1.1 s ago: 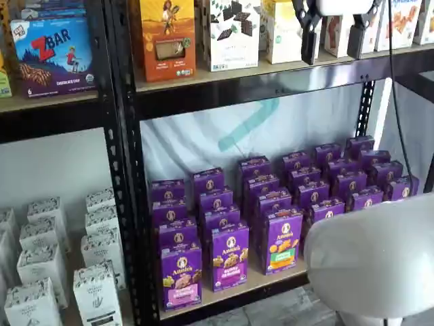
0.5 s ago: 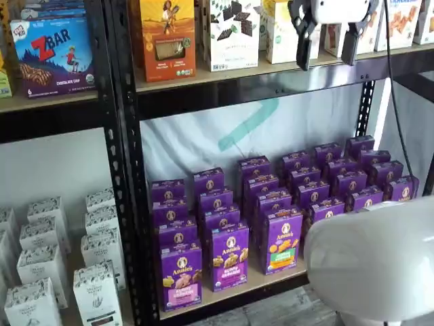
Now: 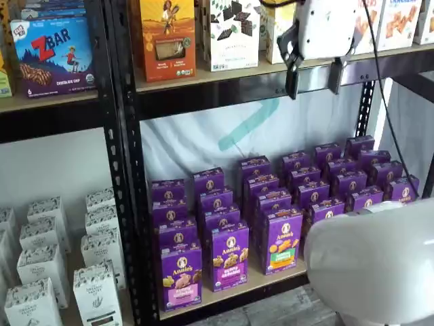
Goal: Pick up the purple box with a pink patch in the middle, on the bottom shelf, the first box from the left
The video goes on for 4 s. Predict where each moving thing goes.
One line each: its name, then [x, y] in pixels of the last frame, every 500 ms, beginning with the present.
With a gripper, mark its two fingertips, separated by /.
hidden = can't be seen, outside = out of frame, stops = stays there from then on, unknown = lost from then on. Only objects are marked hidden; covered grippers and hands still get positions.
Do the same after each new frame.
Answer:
black two-finger gripper with white body: [292, 98]/[334, 93] [278, 134]/[318, 129] [266, 169]/[303, 164] [255, 204]/[290, 198] [243, 238]/[277, 232] [234, 257]/[267, 251] [225, 276]/[257, 269] [214, 284]/[245, 276] [207, 281]/[238, 273]

